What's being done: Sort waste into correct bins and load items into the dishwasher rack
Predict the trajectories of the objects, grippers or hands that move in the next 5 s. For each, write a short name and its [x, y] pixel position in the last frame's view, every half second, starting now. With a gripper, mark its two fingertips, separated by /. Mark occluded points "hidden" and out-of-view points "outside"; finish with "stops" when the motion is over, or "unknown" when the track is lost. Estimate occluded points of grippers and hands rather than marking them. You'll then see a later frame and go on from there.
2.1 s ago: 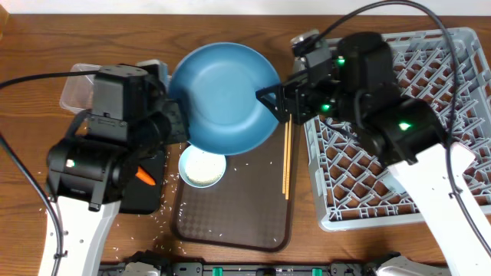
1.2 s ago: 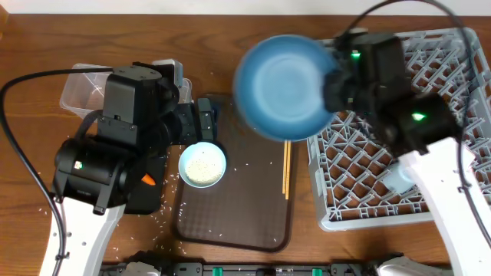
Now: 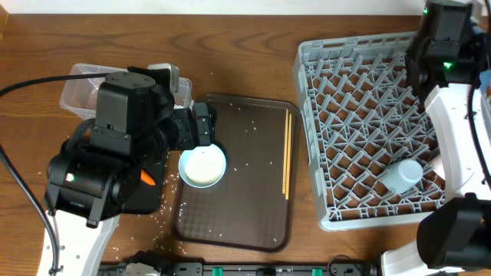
large blue plate: [466, 67] [457, 73] [447, 78] [438, 79] [430, 80] [423, 81] hidden hidden [427, 83] [429, 83] [432, 83]
robot's left gripper: [172, 112]/[216, 112] [172, 114]/[216, 114] [171, 121]/[215, 120] [171, 121]/[215, 120] [171, 121]/[215, 120] [171, 121]/[215, 120] [171, 121]/[215, 120] [172, 121]/[216, 120] [173, 123]/[216, 121] [175, 123]/[218, 121] [175, 117]/[219, 117]
robot's right gripper: outside [484, 45]/[484, 45] [483, 51]/[483, 51] [482, 50]/[482, 50] [451, 62]/[473, 48] [399, 76]/[419, 58] [390, 76]/[417, 56] [396, 81]/[432, 63] [412, 90]/[452, 79] [404, 87]/[446, 76] [407, 79]/[455, 75]

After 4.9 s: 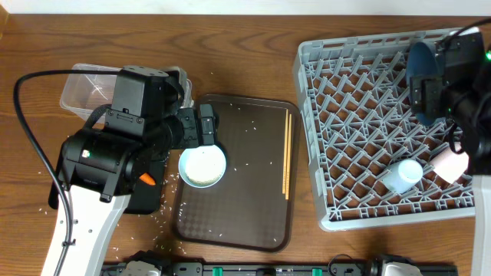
small light blue bowl: [203, 165] [203, 165] [203, 165] [203, 165] [203, 165] [203, 165] [203, 165] [211, 167] [220, 169] stops
white rice: [203, 167] hidden hidden hidden hidden [203, 167] [203, 168] [212, 169] [220, 171] stops
robot's left gripper: [175, 119]/[218, 118] [174, 121]/[217, 126] [198, 167]/[232, 173] [182, 163]/[209, 165] [179, 162]/[202, 163] [184, 165]/[203, 167] [181, 159]/[201, 161] [189, 166]/[206, 168] [204, 164]/[215, 165] [204, 160]/[210, 161] [203, 160]/[211, 162]
robot's right gripper: [411, 78]/[462, 70] [367, 78]/[411, 71] [346, 80]/[389, 75] [344, 81]/[387, 78] [344, 81]/[387, 79] stops

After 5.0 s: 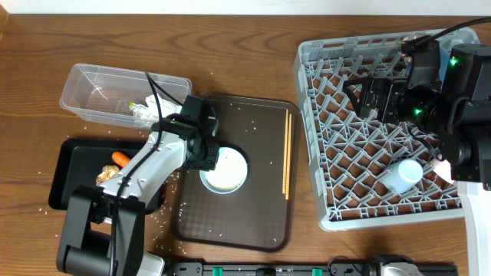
small light blue bowl: [223, 170] [223, 170] [224, 171] [226, 169] [227, 165] [229, 170] [230, 170] [228, 173] [223, 178] [219, 180] [217, 172]
white rice: [224, 172] [224, 172] [225, 172] [226, 170] [228, 166] [230, 171] [231, 171] [229, 174] [224, 179] [219, 180] [217, 173]
robot's left gripper: [203, 160]/[211, 162] [202, 163]/[214, 166] [206, 169]/[209, 170] [201, 172]/[202, 172] [201, 162]/[202, 162] [207, 167]/[214, 168] [210, 169]/[212, 170] [213, 166]/[213, 166] [202, 172]/[203, 172] [197, 174]/[198, 174] [200, 160]/[200, 161]

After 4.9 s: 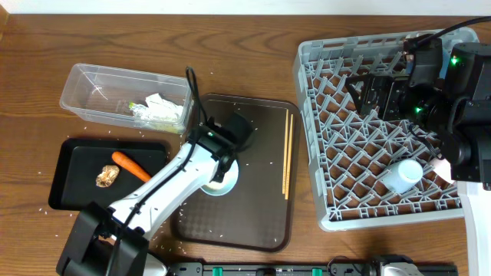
small light blue bowl: [216, 172] [224, 170] [239, 170] [245, 174] [248, 176] [249, 177] [247, 180] [239, 178] [232, 175] stops
white rice: [216, 173] [224, 171] [240, 172] [245, 176] [249, 178] [250, 179] [248, 182] [240, 179] [232, 176] stops
robot's left gripper: [196, 164]/[197, 165] [205, 161]/[206, 161] [219, 163]/[220, 163] [223, 170]/[231, 174] [227, 171]/[234, 175] [229, 170]/[238, 176] [232, 178]/[233, 178] [211, 161]/[212, 161] [199, 150]/[215, 155] [209, 165]/[219, 169] [211, 171]/[218, 173]

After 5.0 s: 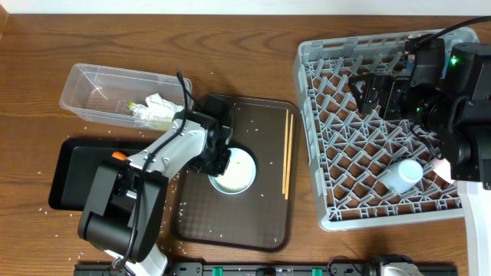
small light blue bowl: [232, 171] [232, 171] [229, 168] [188, 164] [146, 160] [87, 172] hidden hidden hidden [77, 153] [77, 152]
white rice: [232, 172] [233, 172] [230, 170] [187, 167] [145, 164] [87, 177] hidden [107, 179] [114, 178] stops
robot's left gripper: [211, 171]/[218, 173] [210, 171]/[216, 173] [213, 165]/[214, 165] [215, 174]/[216, 175] [140, 161]/[141, 161] [58, 189]/[59, 189] [53, 192]/[54, 192] [57, 175]/[58, 175] [54, 171]/[55, 171] [58, 160]/[59, 161] [58, 158]/[59, 159]
robot's right gripper: [350, 80]/[394, 79] [350, 79]/[394, 78] [349, 77]/[393, 77] [349, 77]/[393, 77] [349, 75]/[393, 75] [350, 73]/[394, 72] stops

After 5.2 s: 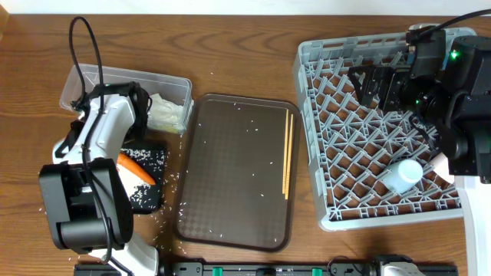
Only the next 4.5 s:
small light blue bowl: [77, 151] [127, 129] [181, 106] [212, 98] [229, 100] [262, 96] [296, 92] [323, 89] hidden hidden
robot's left gripper: [59, 156]/[60, 156] [69, 155]/[70, 155] [144, 124]/[145, 123] [201, 98]/[202, 98] [202, 97]/[204, 97] [204, 95]/[205, 95] [192, 91]/[227, 95] [185, 91]/[228, 96] [183, 95]/[227, 100] [183, 97]/[227, 102]
robot's right gripper: [350, 70]/[394, 69] [349, 74]/[394, 73] [341, 76]/[382, 73] [276, 103]/[308, 86] [250, 97]/[267, 90] [251, 85]/[253, 85] [271, 81]/[271, 81] [379, 91]/[379, 91] [393, 81]/[393, 81] [378, 80]/[378, 80]

